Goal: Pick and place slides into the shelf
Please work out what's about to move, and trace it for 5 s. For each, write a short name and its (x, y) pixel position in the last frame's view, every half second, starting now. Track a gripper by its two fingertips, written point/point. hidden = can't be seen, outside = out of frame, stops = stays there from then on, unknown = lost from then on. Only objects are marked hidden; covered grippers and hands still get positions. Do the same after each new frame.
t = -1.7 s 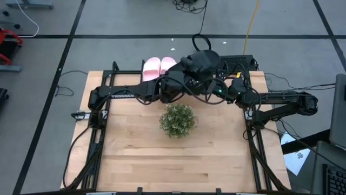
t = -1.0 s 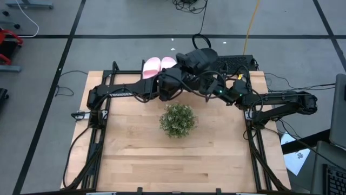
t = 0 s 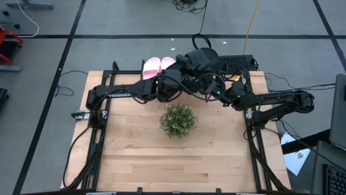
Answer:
black slide sandal: (196, 63) (197, 65) (195, 65) (186, 63) (183, 64) (181, 64) (169, 66) (168, 74) (169, 77) (168, 84) (167, 84)
robot's left gripper: (200, 68)/(200, 68) (200, 68)/(200, 68) (199, 67)/(199, 67) (187, 58)/(187, 58) (180, 56)/(180, 56) (183, 59)/(183, 59) (169, 57)/(169, 57) (171, 67)/(171, 67) (172, 71)/(172, 71) (175, 76)/(175, 76) (173, 75)/(173, 75)

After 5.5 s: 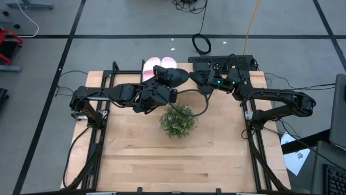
black slide sandal: (166, 83) (168, 84) (170, 83) (172, 87) (172, 89) (172, 93) (173, 98) (180, 107) (188, 120) stops
robot's left gripper: (172, 75)/(172, 75) (175, 76)/(175, 76) (177, 76)/(177, 76) (178, 79)/(178, 81) (170, 76)/(170, 77) (151, 66)/(152, 68) (164, 92)/(165, 93) (169, 99)/(170, 100) (186, 118)/(186, 120) (186, 112)/(186, 113) (192, 109)/(192, 110)
robot's right gripper: (190, 73)/(188, 74) (189, 74)/(187, 76) (188, 77)/(187, 77) (188, 77)/(187, 77) (188, 77)/(188, 77) (187, 83)/(187, 83) (187, 82)/(187, 82) (191, 90)/(191, 90) (196, 99)/(195, 99) stops

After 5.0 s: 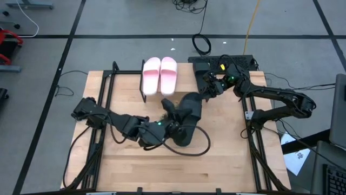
black slide sandal: (187, 119) (188, 116) (189, 114) (188, 114) (187, 112) (187, 111) (187, 111) (186, 111) (185, 110) (185, 109) (184, 108)
robot's left gripper: (192, 109)/(192, 110) (183, 115)/(183, 116) (182, 102)/(183, 104) (140, 89)/(140, 92) (172, 104)/(172, 106) (176, 96)/(176, 98) (183, 100)/(183, 102) (182, 103)/(181, 104) (182, 103)/(181, 109) (188, 104)/(186, 111) (188, 98)/(186, 105)

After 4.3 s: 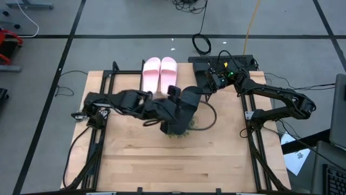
black slide sandal: (185, 110) (184, 108) (184, 107) (183, 107) (183, 104) (184, 102) (184, 100) (185, 97) (185, 94) stops
robot's left gripper: (186, 104)/(184, 112) (187, 99)/(186, 106) (189, 96)/(188, 102) (189, 97)/(188, 101) (186, 92)/(185, 95) (186, 89)/(185, 93) (186, 89)/(185, 93) (185, 89)/(184, 93) (183, 87)/(181, 90) (183, 84)/(182, 87) (186, 82)/(184, 85)

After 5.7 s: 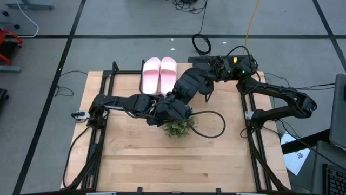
black slide sandal: (185, 89) (185, 85) (184, 79) (176, 68) (178, 65) (182, 63) (186, 62) (186, 68) (186, 73) stops
robot's left gripper: (186, 80)/(186, 80) (187, 71)/(187, 71) (182, 68)/(182, 68) (172, 63)/(172, 63) (173, 55)/(173, 55) (178, 55)/(178, 55) (182, 56)/(182, 56) (185, 63)/(185, 63) (180, 66)/(180, 66) (179, 64)/(179, 64) (181, 66)/(181, 66)
robot's right gripper: (196, 85)/(196, 85) (198, 84)/(197, 85) (201, 76)/(198, 79) (207, 66)/(202, 68) (218, 45)/(214, 46) (231, 34)/(227, 35) (234, 31)/(231, 32) (230, 33)/(228, 34) (226, 35)/(225, 36) stops

